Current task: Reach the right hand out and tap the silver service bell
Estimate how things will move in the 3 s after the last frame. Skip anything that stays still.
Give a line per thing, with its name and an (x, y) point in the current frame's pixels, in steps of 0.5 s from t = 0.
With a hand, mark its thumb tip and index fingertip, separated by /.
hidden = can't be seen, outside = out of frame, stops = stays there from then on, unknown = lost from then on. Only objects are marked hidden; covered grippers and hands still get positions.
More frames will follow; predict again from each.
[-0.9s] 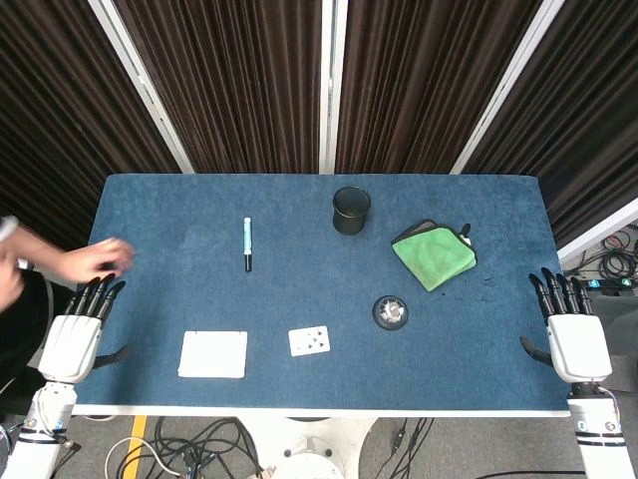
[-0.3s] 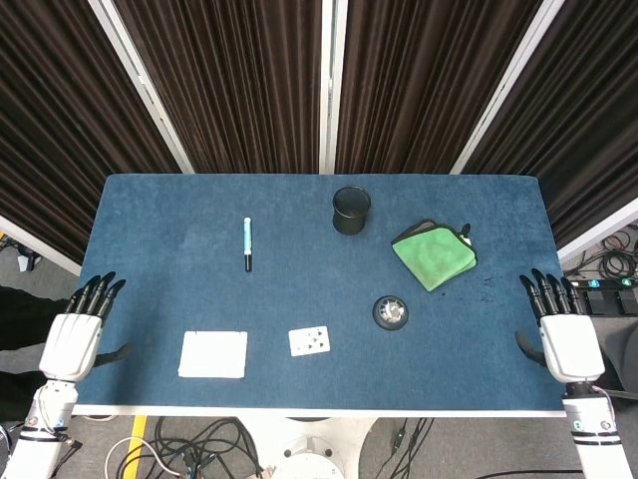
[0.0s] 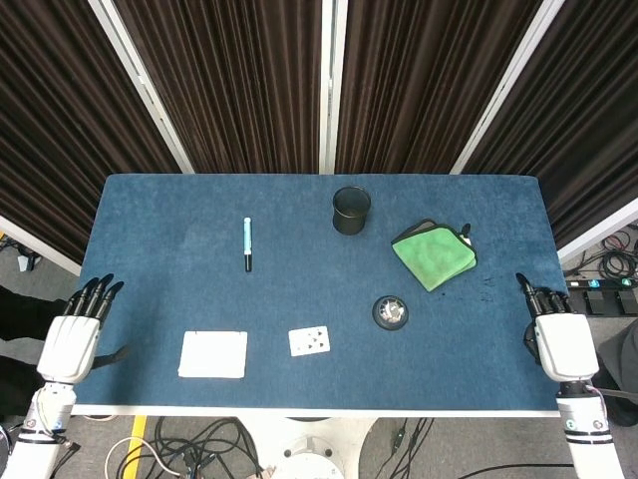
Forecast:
left robot hand: (129, 347)/(123, 282) (127, 348)/(121, 282) (120, 348)/(111, 282) (113, 347)/(105, 283) (112, 347)/(103, 283) (110, 347)/(102, 283) (117, 347)/(109, 283)
right robot hand: (529, 325)/(517, 274) (473, 337)/(451, 295) (428, 340)/(399, 303) (417, 337)/(394, 307) (419, 335)/(393, 303) (421, 336)/(397, 302) (492, 320)/(472, 270)

